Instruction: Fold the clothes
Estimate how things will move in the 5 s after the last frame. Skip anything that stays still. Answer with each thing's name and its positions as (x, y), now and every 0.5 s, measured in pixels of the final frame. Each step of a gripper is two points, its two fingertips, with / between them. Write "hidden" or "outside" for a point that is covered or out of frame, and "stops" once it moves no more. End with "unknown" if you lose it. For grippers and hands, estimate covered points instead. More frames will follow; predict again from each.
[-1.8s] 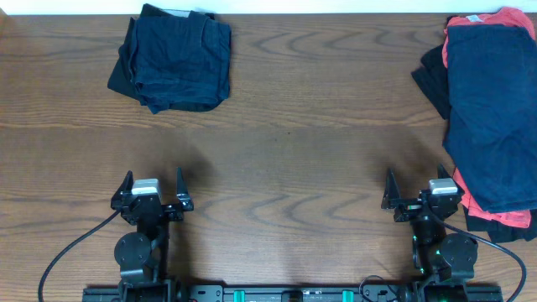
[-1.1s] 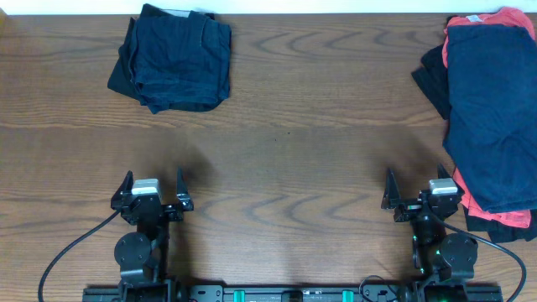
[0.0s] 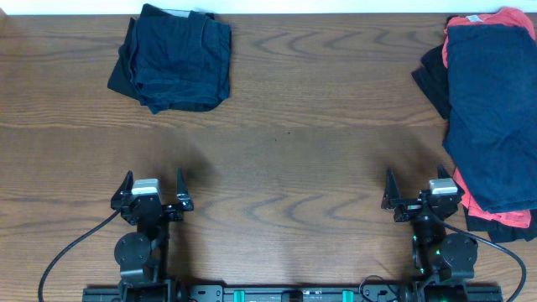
robot's left gripper: (130, 174)/(176, 169) (130, 174)/(176, 169) (130, 170)/(176, 165) (141, 168)/(185, 165) (152, 146)/(195, 147) (190, 44)/(227, 55) (221, 74)/(246, 67) (224, 97)/(256, 95) (250, 102)/(287, 110) (247, 105)/(284, 113) (247, 106)/(284, 114)
robot's right gripper: (389, 169)/(436, 165) (389, 169)/(436, 165) (392, 165)/(440, 162) (400, 152)/(452, 146) (389, 95)/(441, 80) (418, 46)/(469, 37) (493, 26)/outside (502, 67)/outside outside (534, 102)/outside outside

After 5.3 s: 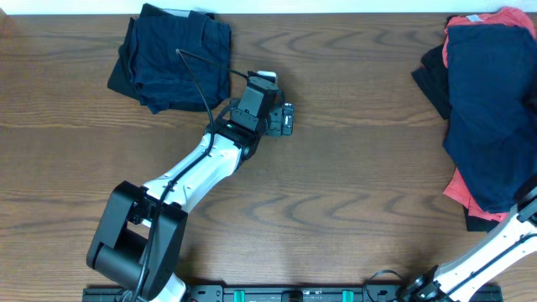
navy blue shorts: (495, 116) (474, 106) (397, 115) (361, 125) stops
robot's left gripper: (248, 104)/(285, 109) (230, 102)/(269, 103) (175, 111)/(215, 106) (176, 114)/(216, 109) (226, 156)/(261, 168) (251, 159)/(279, 180) (260, 165)/(267, 170) (231, 141)/(239, 143) (241, 151)/(256, 159) (258, 156)/(274, 169) (270, 166)/(279, 175)
robot's right gripper: (535, 93)/(535, 93) (420, 48)/(420, 48) (292, 80)/(292, 80) (283, 93)/(310, 85) (345, 74)/(375, 74) (351, 69)/(381, 69) (350, 65)/(381, 66) (350, 66)/(381, 66) (354, 73)/(386, 73) stops

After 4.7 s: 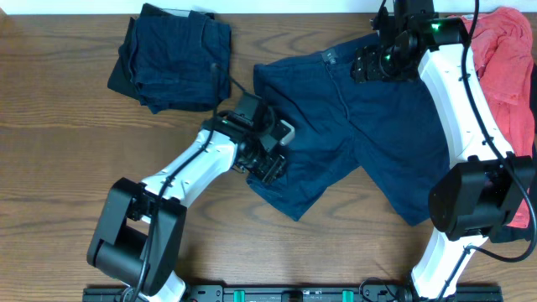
navy blue shorts: (358, 126) (358, 126) (358, 126) (358, 126) (358, 126) (358, 126) (357, 126) (347, 131) (331, 141) stops
robot's left gripper: (267, 160)/(282, 174) (268, 161)/(270, 162) (250, 144)/(251, 145) (233, 135)/(242, 138) (256, 155)/(272, 164) (261, 141)/(286, 157) (276, 141)/(292, 145) (250, 142)/(251, 142) (235, 164)/(249, 168) (201, 109)/(231, 108) (192, 106)/(222, 103)
robot's right gripper: (352, 73)/(385, 73) (350, 72)/(382, 72) (350, 69)/(382, 69) (350, 70)/(382, 69) (350, 72)/(383, 71) (349, 69)/(383, 68) (349, 72)/(384, 69) (349, 73)/(384, 70) (350, 75)/(384, 72) (353, 119)/(377, 119) (361, 140)/(364, 141)

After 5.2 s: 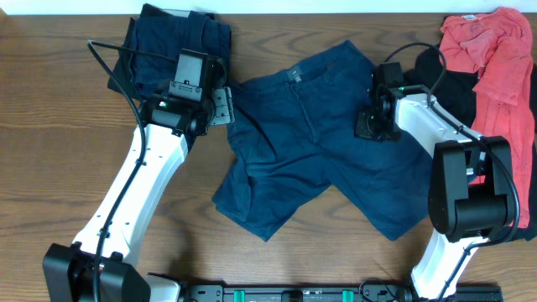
navy blue shorts: (331, 142) (336, 133) (339, 111) (340, 104) stops
robot's left gripper: (192, 105)/(222, 103) (195, 110)/(227, 108) (214, 116)/(244, 116) (226, 105)/(255, 105) (230, 103)/(250, 101) (234, 100)/(235, 100) (226, 105)/(243, 101) (235, 105)/(235, 105) stops
robot's right gripper: (366, 133)/(366, 133) (367, 98)/(367, 98) (357, 60)/(357, 60) (347, 42)/(365, 42) (335, 65)/(366, 65) (328, 53)/(364, 46) (366, 102)/(409, 96) (301, 166)/(331, 155) (288, 191)/(305, 176) (290, 178)/(297, 171) (288, 185)/(288, 185)

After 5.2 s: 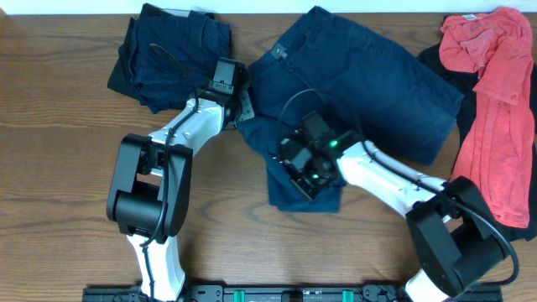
navy blue shorts: (342, 103) (350, 104) (348, 118) (346, 131) (346, 131) (334, 138) (323, 145) (317, 148) (317, 139) (318, 124) (319, 109)
robot's left gripper: (236, 111)/(237, 111) (223, 104)/(224, 104) (215, 116)/(216, 116) (227, 118)/(239, 118) (232, 135)/(252, 137) (244, 148)/(245, 148) (219, 167)/(220, 167) (192, 151)/(227, 138) (187, 103)/(224, 92) (182, 99)/(221, 89) (180, 104)/(219, 97)
robot's right gripper: (300, 190)/(300, 190) (374, 157)/(374, 157) (396, 192)/(402, 192) (388, 159)/(429, 159) (387, 143)/(425, 143) (384, 130)/(417, 130) (364, 118)/(392, 117) (339, 119)/(369, 116) (331, 134)/(362, 130) (325, 109)/(356, 101) (333, 84)/(367, 72)

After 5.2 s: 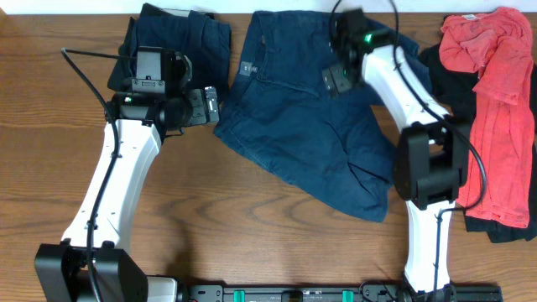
navy blue shorts: (320, 103) (320, 103) (320, 103) (320, 103) (320, 103) (320, 103) (322, 102) (332, 104) (337, 109) (337, 119) (337, 124)
robot's left gripper: (174, 110)/(214, 107) (182, 124)/(219, 126) (199, 131)/(231, 134) (223, 133)/(224, 133) (223, 133)/(224, 133) (223, 133)/(224, 133) (219, 131)/(220, 131) (240, 137)/(241, 137) (250, 167)/(251, 167) (244, 150)/(245, 150) (237, 129)/(238, 129)
robot's right gripper: (333, 86)/(369, 74) (340, 87)/(383, 80) (367, 112)/(413, 111) (359, 183)/(397, 187) (357, 228)/(382, 235) (363, 211)/(374, 215) (388, 190)/(388, 190) (443, 138)/(443, 138) (467, 157)/(467, 157) (460, 104)/(460, 104) (416, 91)/(416, 91)

